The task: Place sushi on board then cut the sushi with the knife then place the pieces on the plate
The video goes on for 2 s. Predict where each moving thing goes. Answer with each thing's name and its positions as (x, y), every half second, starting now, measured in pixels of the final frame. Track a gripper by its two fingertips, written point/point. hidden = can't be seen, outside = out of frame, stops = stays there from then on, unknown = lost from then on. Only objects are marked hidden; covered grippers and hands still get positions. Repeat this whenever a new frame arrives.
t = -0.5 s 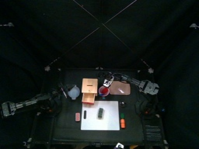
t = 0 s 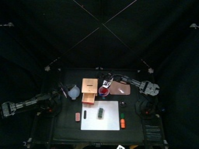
red plastic knife: (105, 90) (107, 87) (106, 88) (106, 99) (105, 101)
left gripper: (75, 86)/(75, 85) (75, 86)/(75, 85) (76, 86)/(76, 85) (83, 93)/(83, 91) (90, 106)/(91, 98)
right gripper: (105, 88)/(106, 88) (108, 85)/(109, 86) (111, 87)/(111, 89) (113, 98)/(113, 100) (112, 100)/(112, 102)

